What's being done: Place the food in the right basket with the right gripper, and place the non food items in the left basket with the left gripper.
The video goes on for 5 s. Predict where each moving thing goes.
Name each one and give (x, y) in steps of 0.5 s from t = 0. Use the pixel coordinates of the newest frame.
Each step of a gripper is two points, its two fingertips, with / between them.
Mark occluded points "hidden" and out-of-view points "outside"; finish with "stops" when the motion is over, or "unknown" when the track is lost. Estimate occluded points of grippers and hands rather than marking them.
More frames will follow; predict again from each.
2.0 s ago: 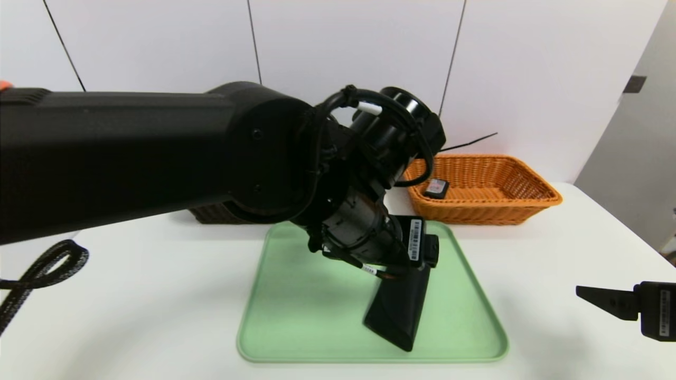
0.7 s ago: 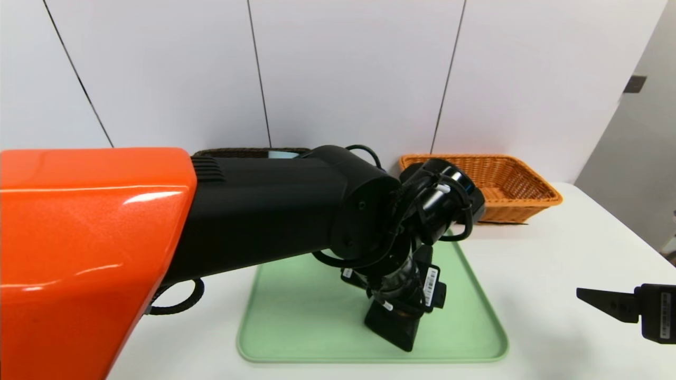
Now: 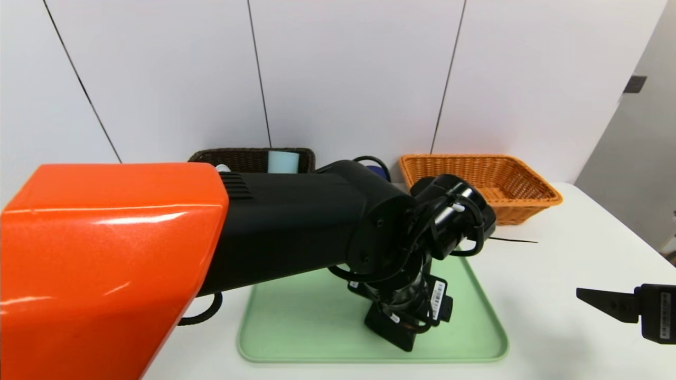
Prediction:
black case: (401, 298) (401, 298) (401, 298) (403, 297) (407, 296) (422, 282) (450, 241) (437, 174) (314, 107) (262, 117) (256, 139)
robot's left gripper: (371, 284)/(433, 308) (372, 289)/(432, 314) (372, 293)/(431, 318) (372, 294)/(430, 320) (387, 300)/(415, 312) (398, 293)/(417, 301) (410, 273)/(430, 280) (407, 183)/(432, 191) (278, 104)/(294, 106) (239, 134)/(250, 136) (235, 153)/(245, 156)

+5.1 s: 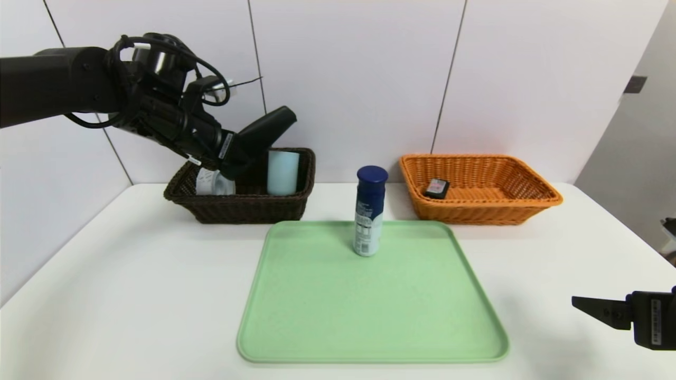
black case: (256, 141) (258, 152) (258, 158) (254, 166) stops
robot's left gripper: (236, 154)/(246, 157) (241, 162)/(250, 165) (241, 169)/(250, 172) (239, 168)/(255, 173) (232, 163)/(259, 172) (202, 121)/(243, 119) (138, 177)/(201, 184) (66, 216)/(138, 231) (46, 240)/(118, 259) (42, 243)/(115, 262) (56, 244)/(128, 263)
robot's right gripper: (576, 303)/(645, 305) (576, 297)/(644, 300) (577, 297)/(646, 300) (578, 298)/(647, 301) (578, 299)/(647, 301) (546, 220)/(606, 220) (476, 217)/(527, 207) (453, 277)/(501, 243) (429, 254)/(476, 221) (385, 229)/(434, 204) (372, 242)/(417, 219)

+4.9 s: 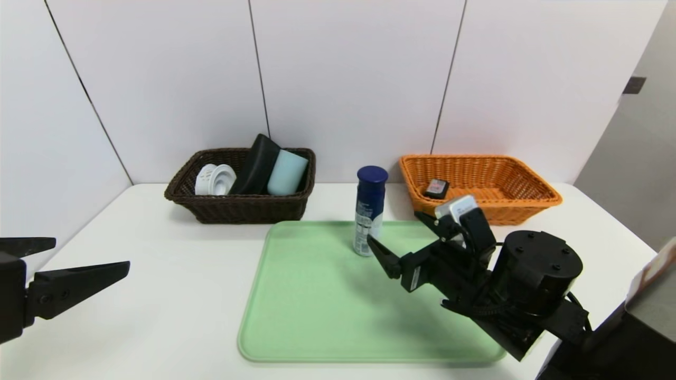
blue and white bottle: (369, 211) (369, 211) (369, 211) (369, 211) (369, 211) (371, 209) (372, 198) (388, 153) (439, 81) (507, 85) (516, 117)
robot's left gripper: (52, 243)/(124, 263) (65, 243)/(135, 263) (68, 244)/(138, 267) (67, 245)/(137, 269) (70, 253)/(139, 278) (73, 256)/(142, 282) (81, 257)/(149, 283) (85, 261)/(152, 287) (89, 259)/(156, 286) (101, 254)/(166, 279) (104, 254)/(170, 279)
robot's right gripper: (374, 239)/(419, 215) (365, 241)/(410, 219) (355, 235)/(399, 214) (346, 222)/(390, 205) (341, 217)/(383, 201) (355, 208)/(375, 201) (354, 206)/(374, 199) (353, 163)/(375, 158) (409, 85)/(432, 84) (478, 88)/(500, 88) (495, 121)/(516, 123)

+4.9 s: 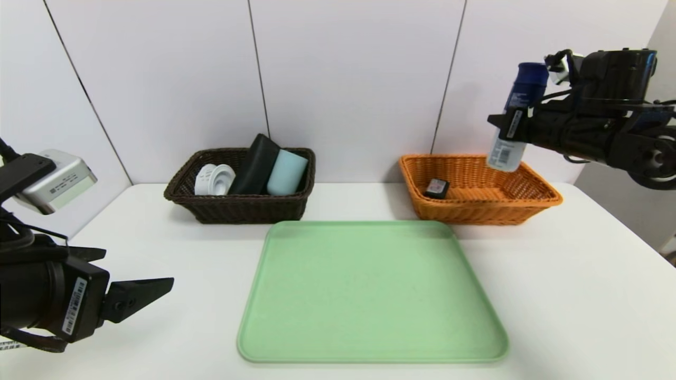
blue and white bottle: (518, 116) (507, 127) (500, 142) (493, 152) (492, 158) (492, 164) stops
robot's left gripper: (104, 255)/(169, 279) (103, 255)/(169, 280) (102, 255)/(167, 280) (103, 255)/(168, 281) (103, 255)/(168, 281) (102, 254)/(168, 280) (97, 239)/(164, 264) (85, 204)/(156, 220) (29, 179)/(112, 187) outside/(8, 209) outside
robot's right gripper: (495, 118)/(516, 120) (489, 126)/(509, 129) (482, 140)/(501, 142) (479, 151)/(498, 153) (479, 153)/(497, 155) (475, 151)/(504, 154) (474, 131)/(512, 136) (489, 102)/(538, 107) (512, 163)/(571, 162) (555, 190)/(622, 187) (651, 205)/outside

